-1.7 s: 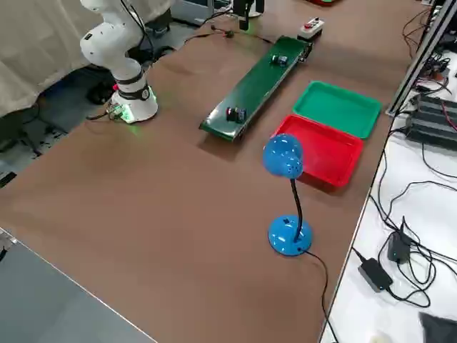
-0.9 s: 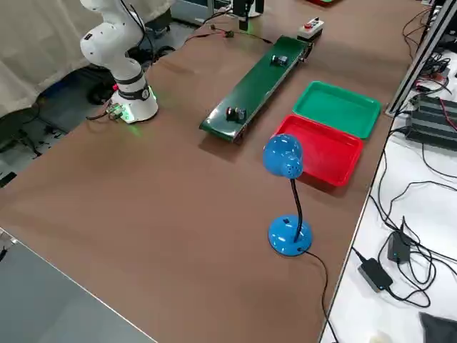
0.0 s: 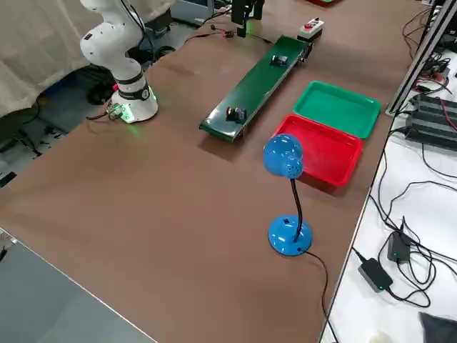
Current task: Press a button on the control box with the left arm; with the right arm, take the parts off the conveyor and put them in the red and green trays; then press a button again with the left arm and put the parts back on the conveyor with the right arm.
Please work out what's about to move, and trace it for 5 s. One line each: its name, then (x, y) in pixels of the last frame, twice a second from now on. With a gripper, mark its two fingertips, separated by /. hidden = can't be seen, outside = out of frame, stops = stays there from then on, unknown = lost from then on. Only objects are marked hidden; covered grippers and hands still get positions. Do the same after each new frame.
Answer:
robot's left gripper: outside (324, 8)/(324, 8) (315, 16)/(315, 16) (312, 17)/(312, 17) (311, 19)/(311, 19) (311, 21)/(311, 21) (311, 22)/(311, 22) (311, 21)/(311, 21) outside outside outside
robot's right gripper: (242, 36)/(257, 20) (242, 36)/(257, 20) (242, 35)/(257, 20) (242, 35)/(257, 20) (242, 35)/(257, 20) (242, 35)/(257, 20) (242, 36)/(257, 20) (242, 36)/(257, 20) (243, 41)/(257, 25) (250, 62)/(260, 46) (250, 94)/(258, 79)

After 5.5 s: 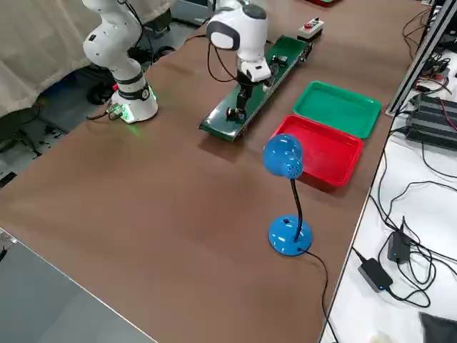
red-capped push-button part: (236, 114) (236, 114) (236, 114) (236, 114) (243, 114) (261, 114) (278, 119) (296, 149) (296, 150) stops
robot's right gripper: (242, 112)/(248, 98) (240, 116)/(246, 102) (239, 122)/(244, 108) (238, 121)/(242, 112) (238, 118)/(240, 112) (250, 112)/(252, 107) (284, 127)/(286, 121) (297, 154)/(299, 148) (297, 157)/(300, 146) (300, 147)/(304, 131) (294, 103)/(300, 87)

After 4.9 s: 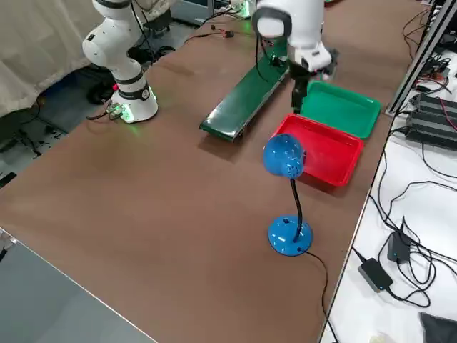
robot's right gripper: (297, 111)/(302, 95) (279, 69)/(289, 54) (266, 50)/(280, 35) (249, 45)/(267, 30) (251, 43)/(268, 28) (251, 43)/(268, 28) (256, 38)/(271, 23) (273, 22)/(278, 9) (272, 30)/(278, 19) (272, 36)/(281, 24) (276, 48)/(286, 37)

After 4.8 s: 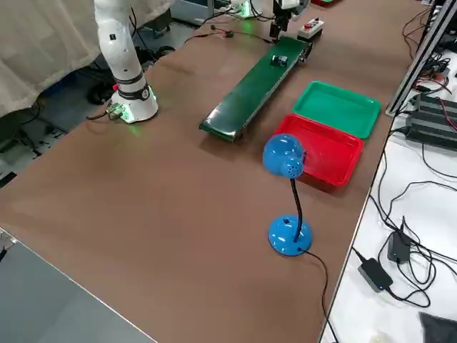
green-capped push-button part: (279, 61) (279, 61) (279, 60) (279, 60) (286, 59) (298, 65) (312, 80) (318, 95) (321, 106) (318, 111) (318, 112)
robot's right gripper: (275, 43)/(284, 32) (276, 56)/(286, 45) (277, 62)/(285, 51) (277, 63)/(283, 56) (280, 63)/(284, 58) (298, 67)/(302, 62) (315, 87)/(320, 81) (322, 104)/(326, 98) (320, 110)/(324, 104) (318, 114)/(322, 108) (316, 116)/(323, 103)

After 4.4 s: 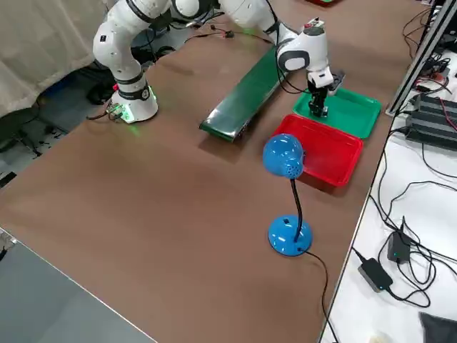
robot's right gripper: (318, 114)/(321, 108) (315, 116)/(323, 104) (329, 109)/(336, 95) (338, 91)/(348, 75) (314, 58)/(328, 42) (273, 27)/(288, 8) (261, 31)/(275, 10) (248, 42)/(263, 25) (245, 39)/(260, 22) (243, 37)/(258, 21) (242, 37)/(257, 20)

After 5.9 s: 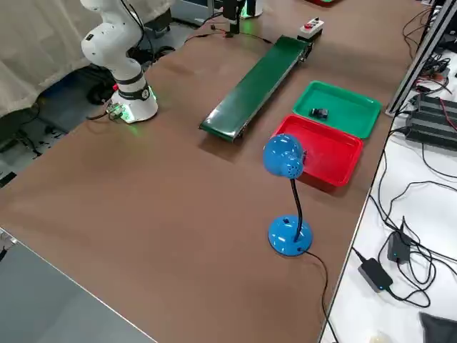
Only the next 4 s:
robot's left gripper: outside (323, 1)/(324, 1) (315, 13)/(315, 13) (314, 17)/(314, 17) (314, 19)/(314, 19) (314, 20)/(314, 20) (327, 2)/(328, 2) outside outside
robot's right gripper: (236, 32)/(250, 16) (236, 32)/(250, 16) (236, 32)/(250, 16) (236, 32)/(250, 16) (236, 32)/(250, 16) (236, 32)/(250, 16) (236, 32)/(250, 16) (240, 31)/(253, 15) (245, 40)/(257, 24)

